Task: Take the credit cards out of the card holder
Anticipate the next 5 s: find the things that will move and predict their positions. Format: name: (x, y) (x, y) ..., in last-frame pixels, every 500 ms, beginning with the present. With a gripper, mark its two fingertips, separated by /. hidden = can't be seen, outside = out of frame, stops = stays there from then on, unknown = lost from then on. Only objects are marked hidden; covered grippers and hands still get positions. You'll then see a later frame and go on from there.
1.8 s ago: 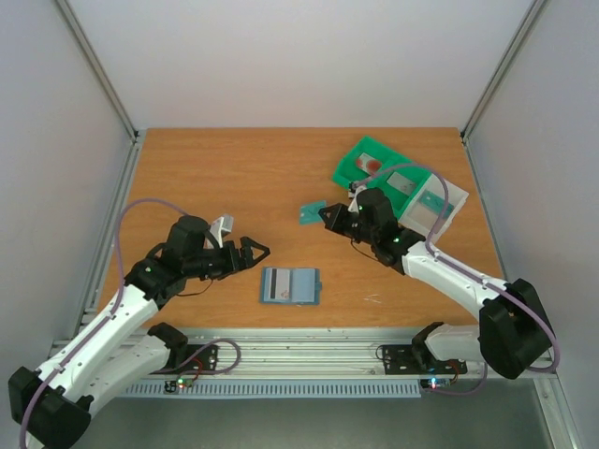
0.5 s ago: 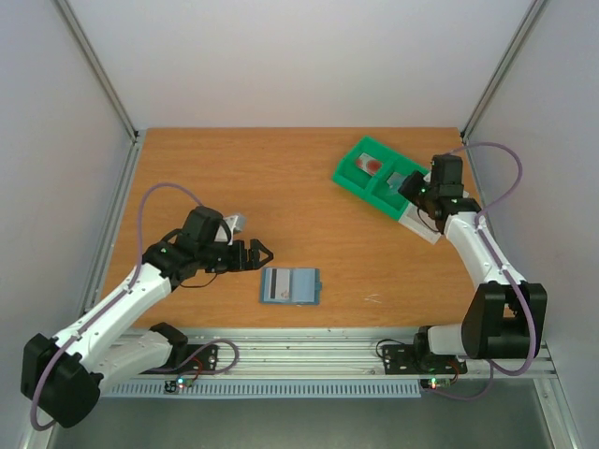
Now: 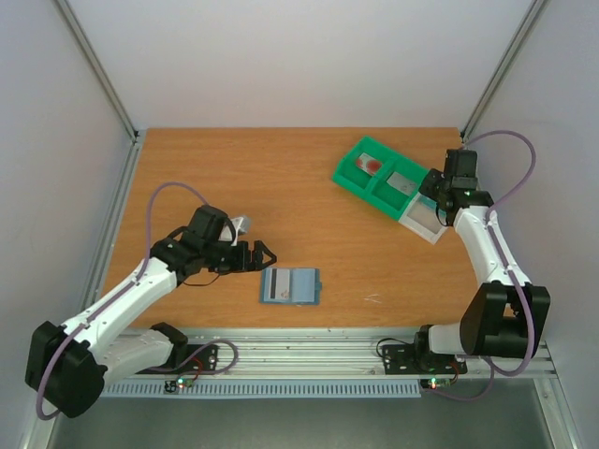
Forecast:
robot's left gripper: (249, 263)/(275, 262) (255, 261)/(279, 257) (254, 260)/(279, 255) (256, 255)/(281, 248) (258, 254)/(281, 247) (258, 255)/(282, 247) (256, 254)/(280, 249) (255, 257)/(275, 253) (262, 261)/(276, 257) (266, 278)/(276, 274) (273, 282)/(278, 279)
robot's right gripper: (435, 182)/(435, 182) (442, 190)/(442, 190) (439, 186)/(439, 186) (437, 187)/(437, 187) (437, 187)/(440, 187) (442, 185)/(446, 186) (442, 186)/(447, 187) (409, 178)/(415, 180) (352, 210)/(357, 211) (314, 244)/(319, 243) (298, 265)/(303, 264)

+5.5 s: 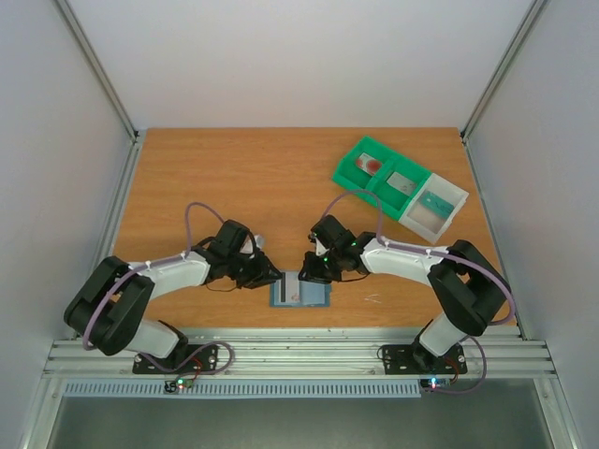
white credit card with black stripe: (289, 287) (290, 287) (291, 287) (290, 287) (292, 286) (292, 286) (291, 286) (294, 285) (293, 285) (298, 284) (310, 276)
robot's right gripper: (299, 279)/(302, 278) (296, 285)/(299, 284) (298, 287)/(300, 286) (299, 286)/(299, 286) (303, 282)/(303, 282) (300, 283)/(303, 282) (299, 282)/(299, 282) (302, 281)/(302, 281) (299, 282)/(300, 282) (307, 278)/(307, 278) (315, 271)/(315, 271)

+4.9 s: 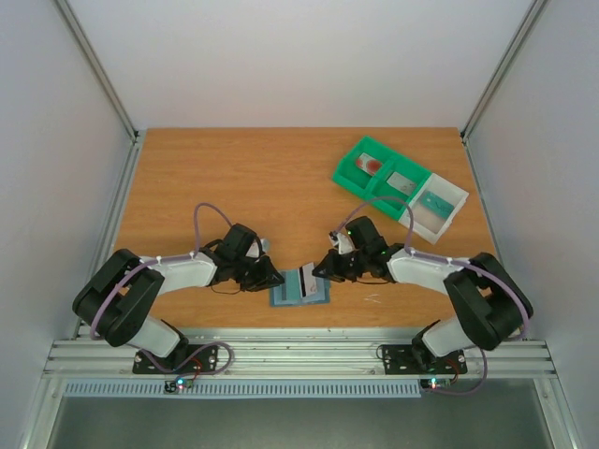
white credit card with black stripe: (308, 280) (316, 266) (312, 267) (301, 267) (296, 263) (298, 260) (306, 249) (298, 247) (292, 245) (294, 239) (304, 223)
robot's left gripper: (279, 284)/(282, 282) (279, 277)/(290, 271) (286, 267)/(292, 251) (289, 266)/(290, 246) (291, 262)/(291, 253) (295, 254)/(295, 254) (297, 248)/(297, 248) (278, 242)/(278, 242) (279, 249)/(279, 249) (280, 242)/(280, 242) (273, 244)/(283, 244)
robot's right gripper: (313, 273)/(313, 273) (320, 260)/(320, 260) (314, 263)/(314, 263) (302, 266)/(302, 266) (297, 266)/(297, 266) (296, 269)/(299, 259) (318, 241)/(325, 232) (316, 227)/(323, 221) (313, 235)/(318, 230) (310, 238)/(311, 236) (315, 237)/(315, 237)

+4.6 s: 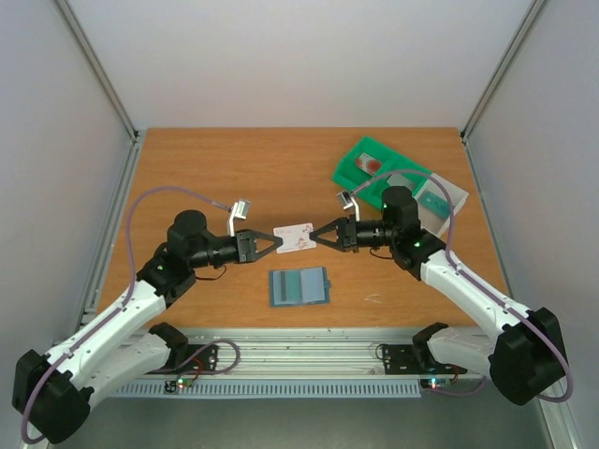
white credit card with black stripe: (295, 238) (307, 217) (318, 197) (351, 178) (372, 178) (384, 175) (393, 178) (403, 180) stops
robot's left gripper: (280, 243)/(280, 243) (267, 244)/(283, 243) (254, 243)/(277, 247) (246, 249)/(272, 254) (227, 257)/(256, 258) (211, 245)/(243, 246) (209, 248)/(241, 249) (208, 240)/(242, 241) (216, 247)/(248, 245) stops
robot's right gripper: (310, 238)/(311, 238) (316, 233)/(316, 233) (323, 201)/(323, 201) (361, 176)/(361, 176) (376, 179)/(376, 179) (384, 166)/(384, 166) (404, 153)/(404, 153) (408, 170)/(408, 170) stops

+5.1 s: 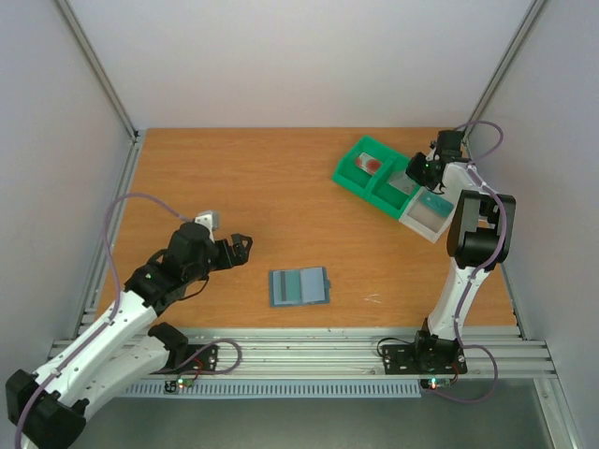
robot's left gripper: (220, 246)/(251, 243) (223, 251)/(254, 248) (232, 256)/(261, 254) (254, 265)/(276, 262) (268, 278)/(283, 273) (273, 278)/(285, 273) (273, 280)/(284, 275) (274, 282)/(285, 276) (276, 281)/(286, 276) (272, 280)/(284, 274) (277, 277)/(288, 271)
robot's right gripper: (408, 170)/(409, 171) (410, 170)/(413, 171) (400, 171)/(405, 172) (358, 192)/(365, 191) (328, 233)/(334, 232) (306, 265)/(310, 263) (297, 273)/(300, 273) (297, 280)/(298, 280) stops

